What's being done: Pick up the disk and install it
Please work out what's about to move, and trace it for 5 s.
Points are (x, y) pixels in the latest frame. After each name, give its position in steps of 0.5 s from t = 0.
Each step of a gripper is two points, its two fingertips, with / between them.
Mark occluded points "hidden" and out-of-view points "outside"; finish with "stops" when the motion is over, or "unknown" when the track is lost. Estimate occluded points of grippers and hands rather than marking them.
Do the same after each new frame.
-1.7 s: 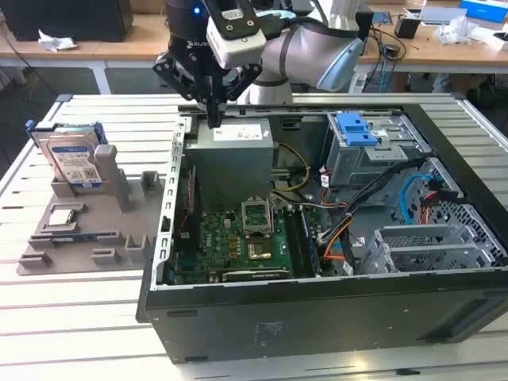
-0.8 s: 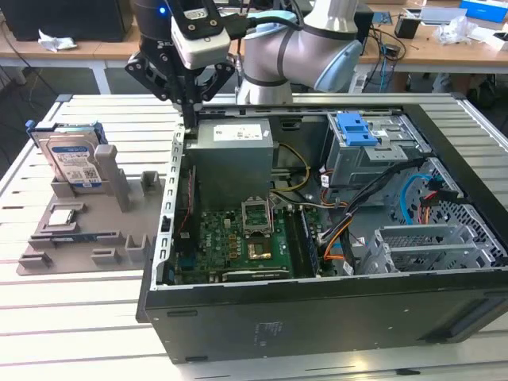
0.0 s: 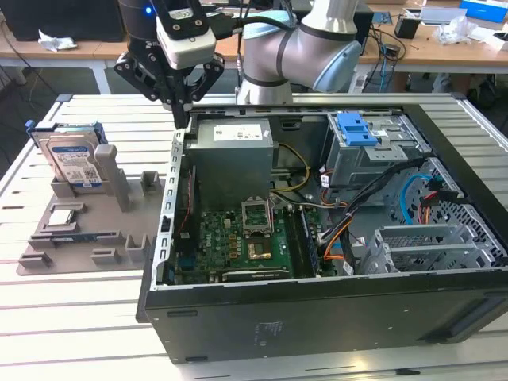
black two-finger gripper: (179, 129)/(185, 128) (175, 129)/(181, 128) (171, 129)/(178, 128) (167, 129)/(174, 128) (162, 129)/(168, 128) (156, 129)/(163, 128) (151, 129)/(158, 128) (145, 129)/(151, 128) (139, 129)/(145, 128) (132, 129)/(138, 128) (126, 129)/(132, 128)

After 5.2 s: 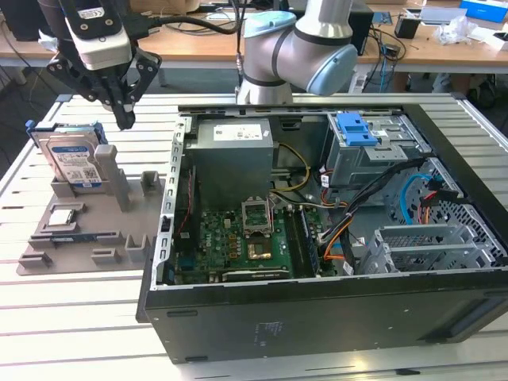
black two-finger gripper: (123, 129)/(129, 128) (118, 129)/(124, 129) (113, 129)/(119, 129) (109, 129)/(115, 129) (105, 130)/(111, 129) (100, 130)/(107, 129) (95, 130)/(101, 129) (87, 130)/(94, 129) (80, 130)/(86, 129) (73, 130)/(79, 129) (65, 130)/(71, 129)

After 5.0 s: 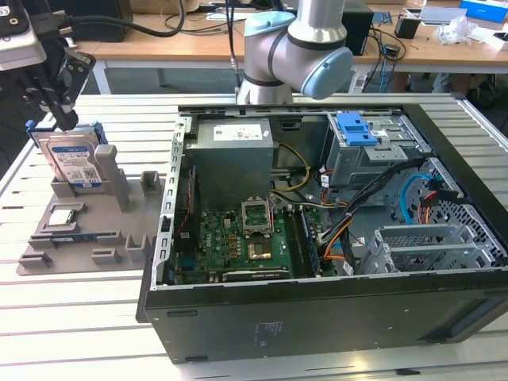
black two-finger gripper: (65, 130)/(71, 129) (54, 131)/(60, 129) (49, 131)/(56, 129) (44, 131)/(50, 129) (37, 131)/(43, 129) (29, 131)/(35, 129) (21, 131)/(28, 130) (15, 132)/(21, 130) stops

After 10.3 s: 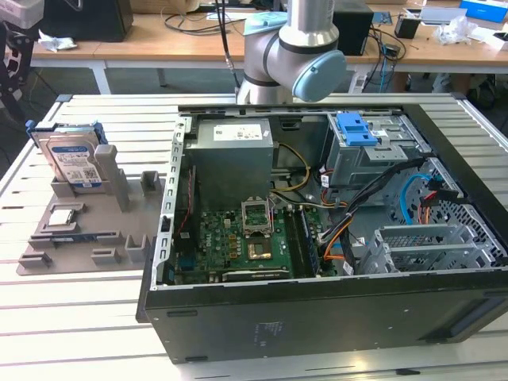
black two-finger gripper: (14, 133)/(20, 129) (14, 133)/(19, 128) (14, 133)/(19, 128) (14, 133)/(19, 127) (14, 133)/(18, 127) (13, 132)/(18, 127) (12, 132)/(17, 126) (12, 132)/(17, 125) (10, 133)/(18, 123) (6, 136)/(21, 118) (2, 137)/(23, 115)

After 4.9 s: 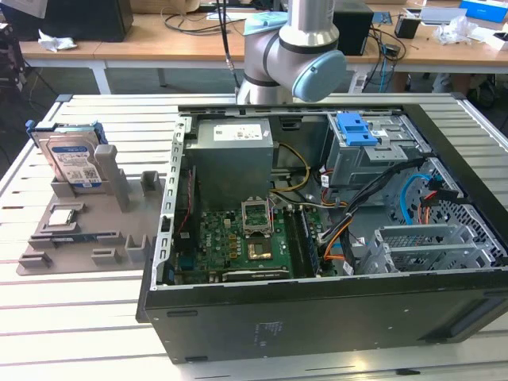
black two-finger gripper: (2, 137)/(23, 116) (1, 137)/(24, 113) (4, 136)/(27, 111) (9, 134)/(31, 110) (11, 134)/(33, 110) (13, 134)/(34, 110) (15, 133)/(36, 110) (17, 133)/(38, 110) (19, 134)/(39, 110) (21, 134)/(42, 111) (23, 135)/(44, 112)

